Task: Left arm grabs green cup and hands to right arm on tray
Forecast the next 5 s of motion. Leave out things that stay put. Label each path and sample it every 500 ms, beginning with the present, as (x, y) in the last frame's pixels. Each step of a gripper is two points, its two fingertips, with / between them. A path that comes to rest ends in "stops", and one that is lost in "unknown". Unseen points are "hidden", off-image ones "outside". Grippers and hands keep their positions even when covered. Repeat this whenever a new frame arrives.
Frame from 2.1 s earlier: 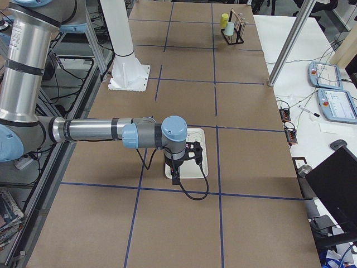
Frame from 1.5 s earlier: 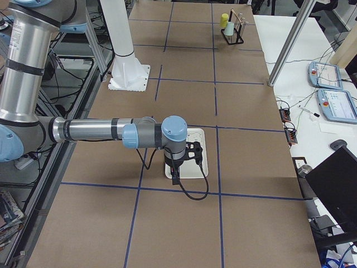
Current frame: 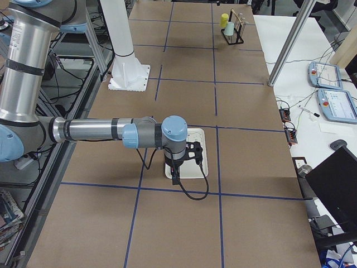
robot's left gripper: (220, 6)/(219, 10) (228, 16)/(229, 20) (229, 22)/(231, 27) (230, 24)/(231, 29) stops

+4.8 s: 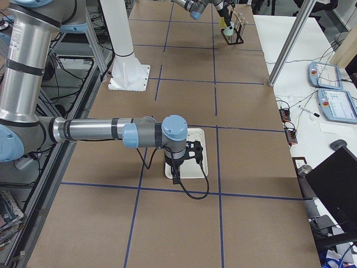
pale green cup: (229, 29) (229, 28) (230, 24) (231, 21) (228, 22) (225, 23) (220, 27) (213, 35) (203, 38) (197, 38) (192, 37)
robot's left gripper: (230, 26)/(230, 31) (230, 26)/(230, 31) (231, 26)/(231, 30) (232, 18)/(232, 22) (231, 6)/(232, 10) (228, 13)/(230, 15) (221, 26)/(224, 26) (212, 36)/(216, 34) (202, 39)/(205, 34) (195, 37)/(198, 30) (189, 39)/(192, 32)
robot's right gripper: (174, 162)/(176, 181) (174, 162)/(176, 181) (174, 162)/(176, 181) (174, 162)/(176, 181) (175, 162)/(177, 180) (183, 152)/(185, 170) (191, 124)/(192, 142) (198, 92)/(197, 109) (196, 62)/(195, 78) (186, 40)/(185, 55) (183, 30)/(181, 45)

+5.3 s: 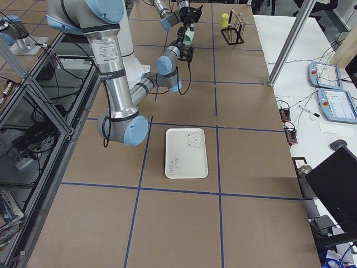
pale green cup: (189, 37) (189, 37) (189, 37) (189, 37) (189, 37) (189, 37) (189, 37) (189, 37) (191, 43) (196, 56) (198, 65)
robot's left gripper: (188, 40)/(191, 33) (187, 40)/(190, 33) (187, 40)/(190, 33) (187, 40)/(190, 33) (187, 40)/(190, 33) (187, 40)/(190, 33) (187, 41)/(190, 33) (187, 41)/(192, 31) (197, 41)/(203, 31) (207, 44)/(211, 42) (211, 31)/(211, 33)
robot's right gripper: (185, 30)/(183, 44) (188, 27)/(186, 41) (189, 24)/(187, 39) (190, 24)/(188, 37) (190, 27)/(188, 36) (189, 29)/(188, 34) (189, 31)/(189, 32) (188, 31)/(188, 31) (189, 36)/(188, 36) (197, 52)/(197, 52) (198, 70)/(198, 71)

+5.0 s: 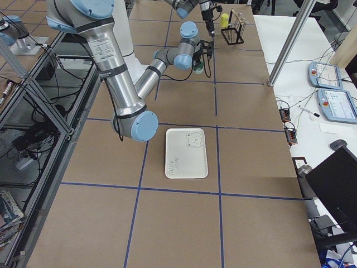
pale green cup: (198, 66) (200, 90) (200, 112) (197, 128) (194, 144) (190, 147) (187, 151) stops
robot's left gripper: (211, 29)/(211, 32) (211, 9)/(208, 13) outside outside outside outside outside outside outside outside outside
robot's right gripper: (198, 72)/(198, 72) (199, 92)/(199, 93) (198, 109)/(199, 110) (193, 126)/(193, 127) (193, 139)/(193, 140) (188, 144)/(188, 144) (187, 145)/(188, 148) (189, 134)/(190, 145) (187, 139)/(190, 154) (176, 154)/(178, 172) (170, 162)/(170, 180)

